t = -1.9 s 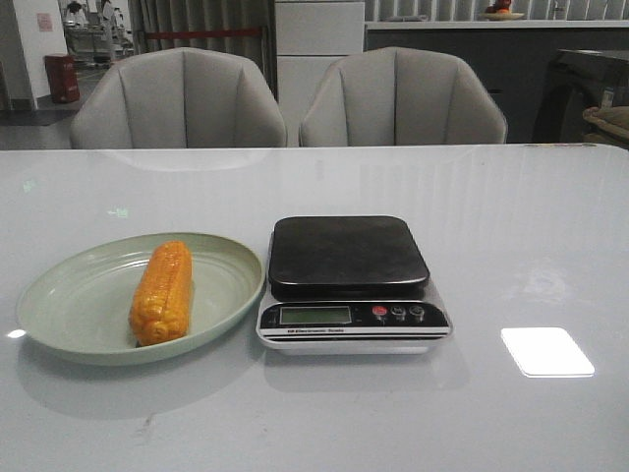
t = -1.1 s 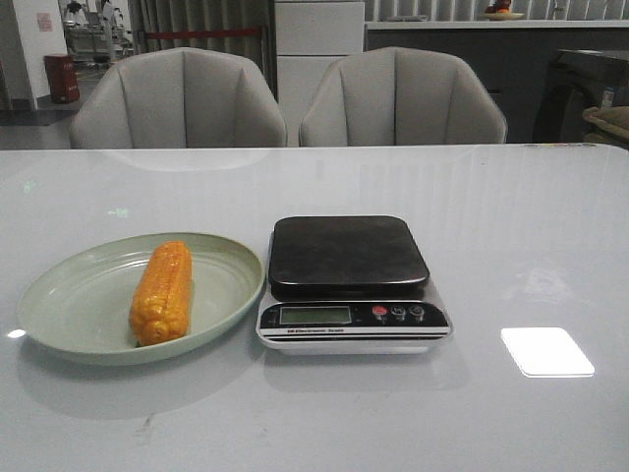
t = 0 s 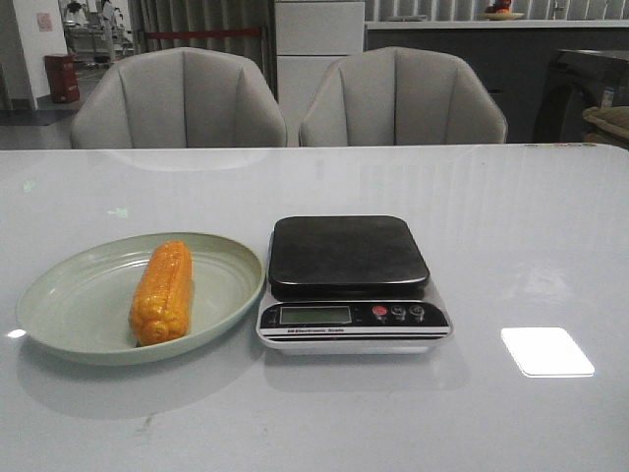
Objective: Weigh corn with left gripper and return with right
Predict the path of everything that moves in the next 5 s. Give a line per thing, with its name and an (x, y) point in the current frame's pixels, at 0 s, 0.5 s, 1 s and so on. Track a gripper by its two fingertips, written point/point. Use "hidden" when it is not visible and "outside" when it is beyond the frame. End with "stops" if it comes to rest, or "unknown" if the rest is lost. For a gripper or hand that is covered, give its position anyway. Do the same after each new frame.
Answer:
orange corn cob: (162, 293) (162, 293) (162, 293) (162, 293) (162, 293) (174, 292) (221, 259) (297, 183) (323, 224) (341, 241) (340, 240)
robot's left gripper: outside outside outside outside/(10, 145) (141, 207)/(196, 212) (167, 302)/(214, 310) (181, 303)/(211, 308) (293, 210)/(324, 206) (324, 247)/(366, 237) (334, 246)/(386, 232) (228, 192)/(282, 184)

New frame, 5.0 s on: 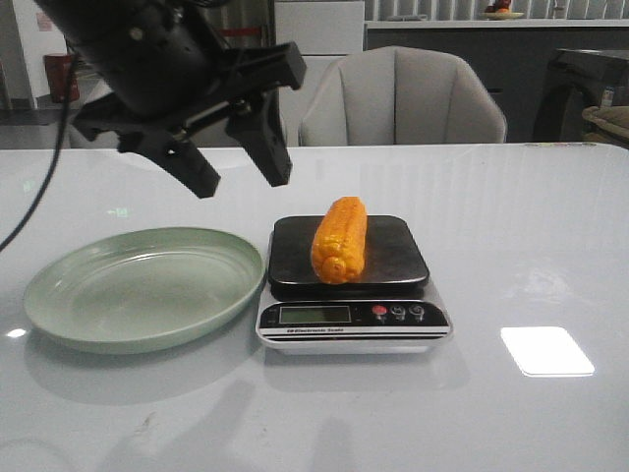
orange corn cob: (340, 240) (345, 242) (344, 242) (343, 242) (342, 242) (342, 242) (342, 242) (342, 242) (342, 242) (348, 242) (230, 217)
robot's left gripper: (228, 192)/(282, 184) outside/(54, 84) outside stops
robot's right gripper: outside outside outside outside outside outside outside (424, 108)/(496, 110) (309, 178)/(379, 185) (319, 270)/(378, 271) (205, 238)/(259, 250)

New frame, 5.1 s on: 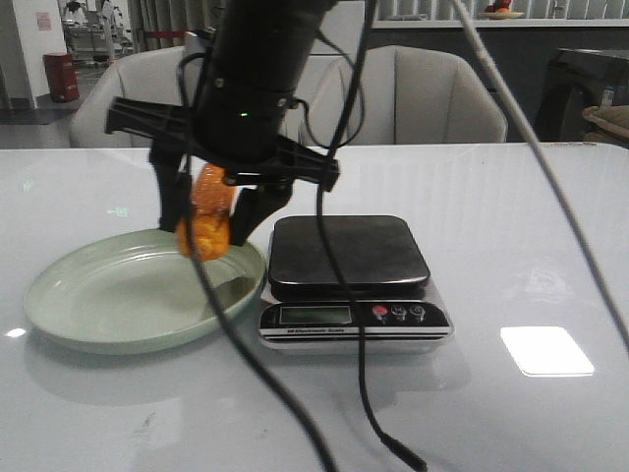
orange corn cob: (207, 212) (141, 284) (133, 289) stops
robot's right gripper: (174, 236)/(229, 249) (96, 290)/(172, 302) (167, 191)/(244, 203) (280, 109)/(360, 114) (422, 25)/(513, 43) outside outside stops

